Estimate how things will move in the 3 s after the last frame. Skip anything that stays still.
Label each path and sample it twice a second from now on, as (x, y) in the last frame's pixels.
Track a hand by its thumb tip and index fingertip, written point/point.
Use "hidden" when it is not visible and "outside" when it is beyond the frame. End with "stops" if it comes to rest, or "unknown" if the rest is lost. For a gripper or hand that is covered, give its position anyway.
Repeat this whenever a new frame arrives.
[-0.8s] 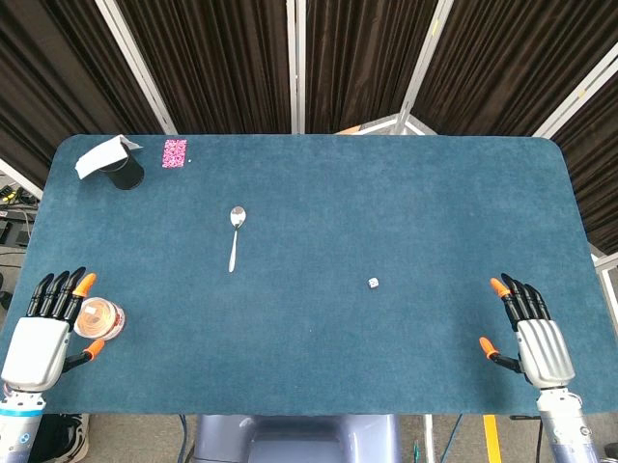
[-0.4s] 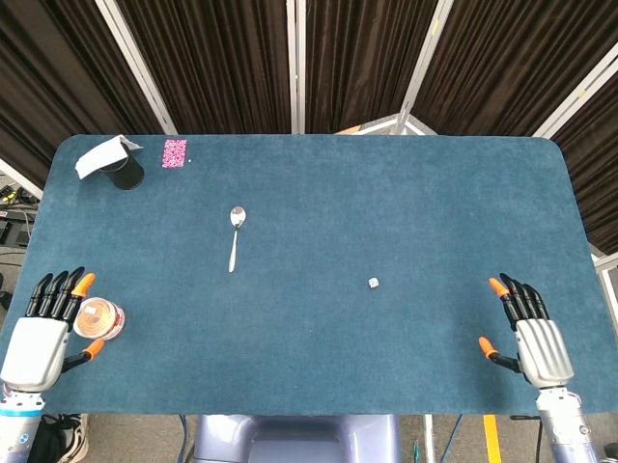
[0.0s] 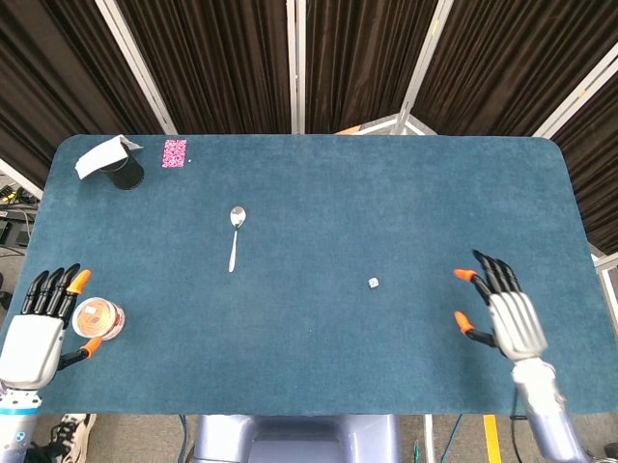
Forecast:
small white die: (373, 283) (373, 283) (373, 283) (373, 283) (373, 284) (371, 275) (388, 275)
right robot hand: (457, 313)/(456, 272) (404, 297)/(399, 266) (378, 292)/(373, 268) (376, 292)/(372, 274) (374, 290)/(372, 280) (374, 279)/(371, 270) (407, 259)/(402, 238)

